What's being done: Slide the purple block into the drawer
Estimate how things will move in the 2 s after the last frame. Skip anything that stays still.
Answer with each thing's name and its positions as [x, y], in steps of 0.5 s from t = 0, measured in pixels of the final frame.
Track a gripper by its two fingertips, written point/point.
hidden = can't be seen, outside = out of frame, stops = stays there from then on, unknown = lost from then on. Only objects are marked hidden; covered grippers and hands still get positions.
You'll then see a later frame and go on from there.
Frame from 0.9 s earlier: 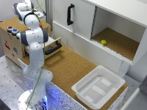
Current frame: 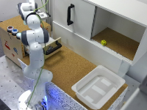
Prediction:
gripper: [35, 27]/[35, 27] [37, 27]/[37, 27] [38, 26]/[37, 26] [41, 20]/[33, 22] [39, 18]/[32, 21]

